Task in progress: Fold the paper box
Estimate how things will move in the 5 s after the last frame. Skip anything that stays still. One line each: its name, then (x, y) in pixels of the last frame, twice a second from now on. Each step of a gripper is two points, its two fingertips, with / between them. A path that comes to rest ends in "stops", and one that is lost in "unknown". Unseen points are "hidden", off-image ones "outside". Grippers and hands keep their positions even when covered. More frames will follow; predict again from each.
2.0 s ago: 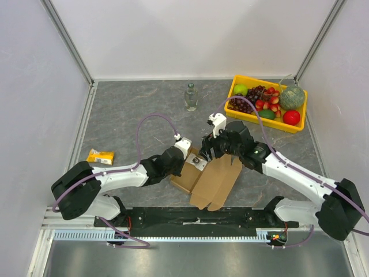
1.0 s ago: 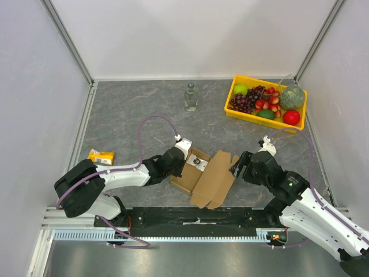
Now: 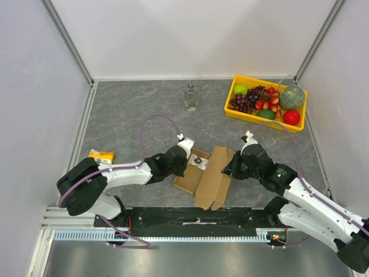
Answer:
brown cardboard box: (205, 176) (205, 175) (203, 174) (204, 170) (210, 164) (210, 162) (209, 164) (208, 166) (207, 166) stops
robot's left gripper: (185, 166)/(186, 167) (186, 167)/(187, 167) (184, 167)/(189, 169) (178, 156)/(191, 162) (164, 145)/(177, 148) (161, 148)/(173, 152) (159, 144)/(170, 146) (168, 149)/(176, 156) (170, 150)/(178, 159) (174, 147)/(182, 155) (174, 144)/(182, 153)
robot's right gripper: (222, 172)/(223, 172) (219, 168)/(219, 168) (218, 167)/(218, 167) (218, 162)/(218, 162) (218, 147)/(218, 147) (211, 144)/(211, 144) (204, 150)/(204, 150) (203, 152)/(203, 152) (201, 153)/(201, 153) (203, 150)/(203, 150) (203, 149)/(203, 149)

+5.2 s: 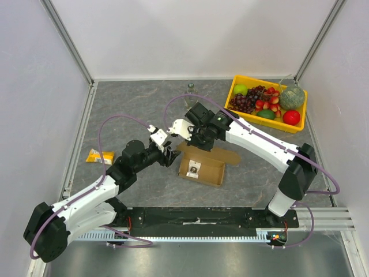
brown cardboard box: (205, 163) (206, 163) (206, 163) (206, 162) (206, 162) (206, 162) (205, 161) (209, 153) (205, 148) (200, 143) (199, 143)
robot's left gripper: (172, 143)/(180, 151) (170, 140)/(179, 149) (177, 145)/(184, 155) (182, 146)/(185, 152) (183, 143)/(187, 150) (185, 143)/(188, 146) (186, 144)/(186, 144) (186, 144)/(186, 144) (182, 145)/(182, 145) (176, 139)/(176, 139) (176, 138)/(176, 138)
robot's right gripper: (201, 149)/(201, 149) (203, 149)/(203, 149) (204, 148)/(204, 148) (204, 147)/(204, 147) (204, 147)/(204, 147) (204, 147)/(204, 147) (203, 149)/(204, 143) (208, 133)/(218, 120) (227, 139)/(242, 131) (222, 132)/(231, 126) (216, 133)/(222, 128)

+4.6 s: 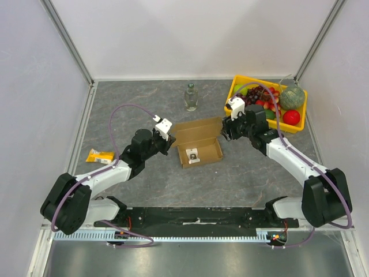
brown cardboard box: (198, 143) (199, 143) (199, 143) (198, 141) (197, 140) (196, 140) (196, 143) (196, 146) (195, 149) (195, 153) (194, 159)
robot's left gripper: (175, 139)/(175, 139) (176, 138)/(176, 138) (175, 137)/(175, 137) (175, 137)/(175, 137) (176, 134)/(176, 134) (176, 133)/(176, 133) (178, 136)/(178, 136) (177, 140)/(177, 140) (177, 143)/(177, 143) (176, 148)/(176, 148) (176, 154)/(176, 154)
robot's right gripper: (221, 132)/(229, 126) (216, 133)/(222, 128) (217, 125)/(225, 117) (217, 130)/(222, 126) (219, 130)/(220, 130) (215, 130)/(215, 130) (215, 134)/(215, 134) (214, 136)/(214, 136) (214, 138)/(214, 138) (213, 142)/(213, 142) (211, 150)/(215, 150)

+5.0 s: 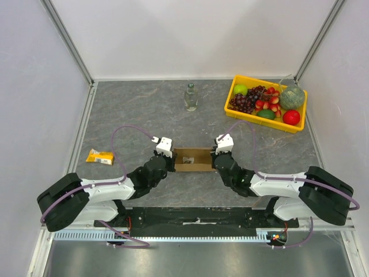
brown cardboard box: (194, 159) (196, 162) (196, 167) (195, 167) (194, 167) (195, 168) (195, 170) (194, 174) (195, 179) (195, 183) (195, 185)
robot's left gripper: (176, 153)/(176, 153) (177, 156)/(177, 156) (178, 157)/(178, 157) (176, 161)/(177, 162) (172, 165)/(181, 168) (174, 179)/(183, 184) (176, 196)/(177, 196) (173, 189)/(173, 189) (176, 161)/(176, 161) (175, 174)/(175, 174) (174, 179)/(174, 179)
robot's right gripper: (212, 150)/(214, 150) (208, 154)/(217, 150) (207, 155)/(213, 150) (197, 156)/(199, 155) (189, 157)/(191, 156) (187, 158)/(189, 157) (188, 159)/(188, 158) (191, 161)/(191, 161) (195, 165)/(195, 165) (197, 165)/(197, 165) (198, 161)/(199, 161)

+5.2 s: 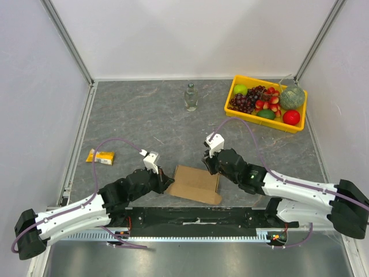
brown cardboard box: (195, 185) (195, 186) (195, 186) (195, 186) (197, 186) (198, 179) (195, 158) (191, 153) stops
robot's left gripper: (174, 179)/(174, 179) (177, 180)/(177, 180) (172, 173)/(172, 173) (170, 178)/(170, 178) (176, 177)/(176, 177) (176, 172)/(176, 172) (173, 151)/(173, 151) (156, 145)/(163, 145) (158, 147)/(167, 147) (159, 154)/(168, 154) (159, 156)/(167, 156)
robot's right gripper: (202, 159)/(203, 158) (201, 182)/(201, 182) (213, 174)/(213, 174) (225, 184)/(225, 184) (221, 188)/(221, 188) (221, 178)/(221, 178) (216, 157)/(216, 157) (219, 149)/(236, 146) (220, 143)/(238, 142) (216, 146)/(230, 146) (213, 158)/(224, 158)

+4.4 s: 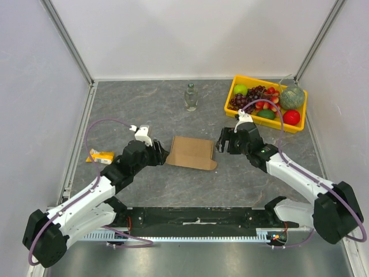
robot's left gripper: (159, 152)/(168, 152) (160, 156)/(169, 157) (165, 142)/(165, 142) (170, 147)/(170, 147) (171, 150)/(171, 150) (164, 147)/(164, 147) (167, 151)/(167, 151) (174, 146)/(174, 146) (174, 150)/(174, 150) (173, 150)/(173, 150) (172, 153)/(172, 153)
robot's right gripper: (216, 145)/(231, 145) (212, 157)/(223, 157) (217, 155)/(224, 155) stops

